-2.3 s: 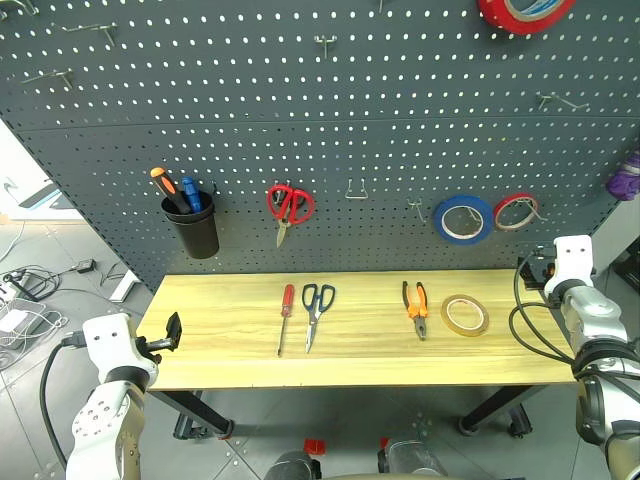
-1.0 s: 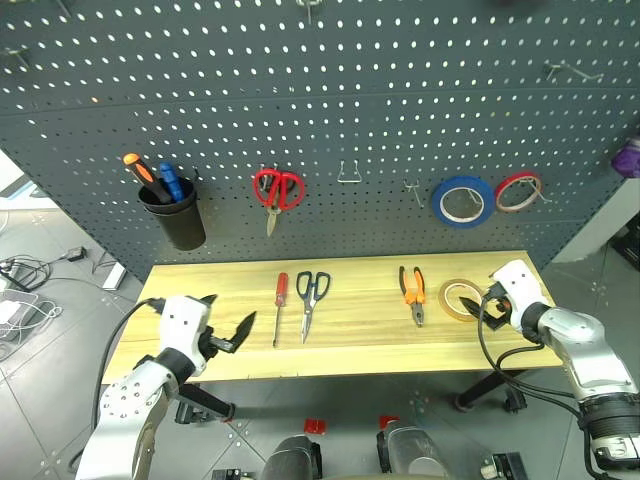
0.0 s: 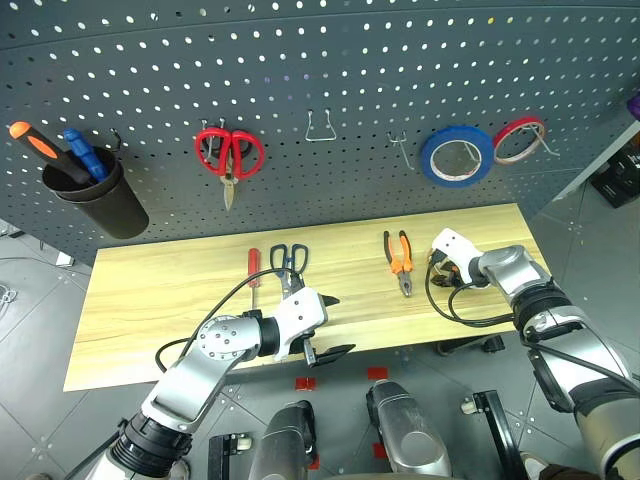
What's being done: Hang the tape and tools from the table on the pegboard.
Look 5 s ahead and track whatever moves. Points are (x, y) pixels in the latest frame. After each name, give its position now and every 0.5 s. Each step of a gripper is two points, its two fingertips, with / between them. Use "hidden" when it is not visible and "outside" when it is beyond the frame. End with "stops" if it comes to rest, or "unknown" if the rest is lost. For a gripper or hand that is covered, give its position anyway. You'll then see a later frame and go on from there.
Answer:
yellow tape roll: (451, 267) (465, 256) (441, 198) (402, 167) (386, 165) (379, 165) (377, 165) (394, 162) (409, 154) (410, 146) (412, 144)
orange and black pliers: (399, 262) (398, 261) (396, 259) (392, 258) (390, 257) (387, 256) (382, 252) (365, 236) (332, 121) (310, 40) (316, 55)
blue-handled scissors: (288, 276) (287, 275) (286, 275) (282, 277) (280, 278) (278, 279) (277, 278) (282, 274) (286, 269) (286, 263) (287, 259)
red-handled screwdriver: (253, 282) (252, 282) (251, 282) (247, 284) (246, 285) (244, 286) (243, 286) (247, 283) (251, 277) (251, 271) (252, 267)
left gripper: (340, 301)/(356, 345) (332, 281)/(352, 322) (316, 261)/(340, 299) (300, 269)/(323, 308) (293, 287)/(311, 329) (299, 295)/(316, 338) (297, 297)/(316, 338) (269, 286)/(299, 320) (252, 243)/(291, 271) (259, 213)/(300, 240) (265, 214)/(305, 239)
right gripper: (436, 279)/(445, 262) (447, 271)/(454, 265) (421, 218)/(431, 217) (390, 224)/(413, 215) (368, 257)/(407, 245) (370, 259)/(397, 253) (374, 260)/(390, 255) (359, 248)/(374, 243) (325, 141)/(345, 135) (302, 66)/(324, 59) (309, 81)/(331, 73)

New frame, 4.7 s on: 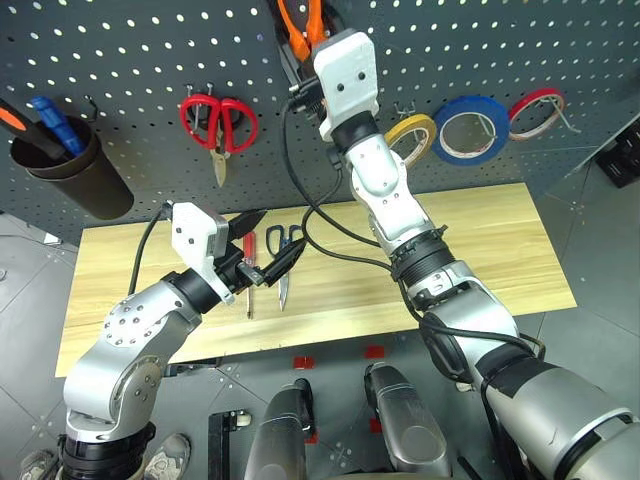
yellow tape roll: (408, 143) (414, 144) (423, 146) (424, 145) (424, 149) (412, 148) (406, 150) (408, 148) stops
orange and black pliers: (306, 35) (322, 68) (343, 73) (341, 74) (342, 79) (329, 80) (329, 80) (325, 80) stops
blue-handled scissors: (284, 261) (289, 258) (294, 257) (293, 256) (288, 251) (292, 248) (244, 176) (218, 156) (221, 142) stops
red-handled screwdriver: (249, 269) (254, 265) (258, 263) (257, 263) (258, 265) (251, 268) (252, 268) (250, 268) (248, 270) (252, 267) (260, 261)
left gripper: (267, 210)/(306, 238) (263, 217)/(304, 240) (246, 252)/(294, 258) (270, 267)/(309, 270) (281, 264)/(290, 264) (284, 268)/(292, 269) (233, 207)/(248, 210) (207, 199)/(230, 202) (202, 236)/(244, 240) (198, 254)/(240, 257) (207, 252)/(248, 255)
right gripper: (298, 62)/(320, 54) (316, 94)/(338, 85) (303, 229)/(350, 193) (303, 313)/(321, 266) (316, 277)/(340, 240) (334, 249)/(357, 194) (339, 236)/(360, 177) (326, 223)/(348, 165) (309, 239)/(331, 185) (281, 267)/(306, 222) (277, 274)/(301, 227)

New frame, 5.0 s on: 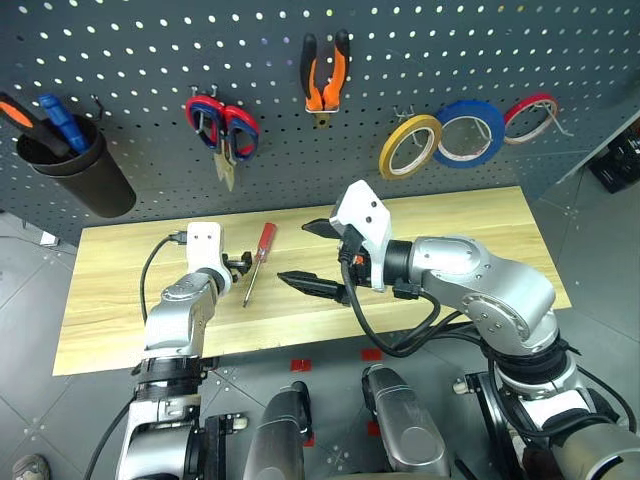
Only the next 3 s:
yellow tape roll: (410, 146) (412, 147) (401, 145) (401, 146) (404, 149) (405, 153) (393, 157)
orange and black pliers: (324, 79) (326, 80) (313, 79) (314, 81) (318, 86) (321, 92) (312, 101)
blue-handled scissors: (225, 142) (227, 142) (214, 144) (214, 145) (220, 146) (224, 149) (216, 156)
red-handled screwdriver: (260, 261) (261, 260) (247, 279) (168, 240) (73, 152) (25, 110) (73, 147)
left gripper: (207, 252)/(248, 255) (239, 250)/(277, 252) (240, 265)/(257, 268) (162, 206)/(174, 209) (61, 90)/(71, 94) (0, 31)/(9, 32) (0, 79)/(14, 64)
right gripper: (277, 274)/(301, 227) (275, 269)/(300, 224) (285, 259)/(309, 212) (278, 231)/(308, 179) (264, 201)/(298, 143) (255, 182)/(291, 122) (253, 185)/(288, 124)

